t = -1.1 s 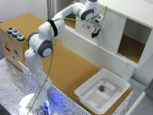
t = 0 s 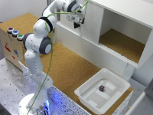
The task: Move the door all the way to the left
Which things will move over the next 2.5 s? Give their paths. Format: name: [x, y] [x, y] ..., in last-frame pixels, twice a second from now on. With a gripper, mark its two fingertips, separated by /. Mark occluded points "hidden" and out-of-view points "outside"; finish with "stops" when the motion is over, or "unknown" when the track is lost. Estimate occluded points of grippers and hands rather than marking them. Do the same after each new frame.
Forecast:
white sliding door: [81, 18] [77, 16] stops
gripper: [77, 19]/[75, 19] [73, 17]/[71, 17] [71, 17]/[65, 16] [68, 25]/[61, 22] [64, 31]/[57, 28] [61, 34]/[54, 31]

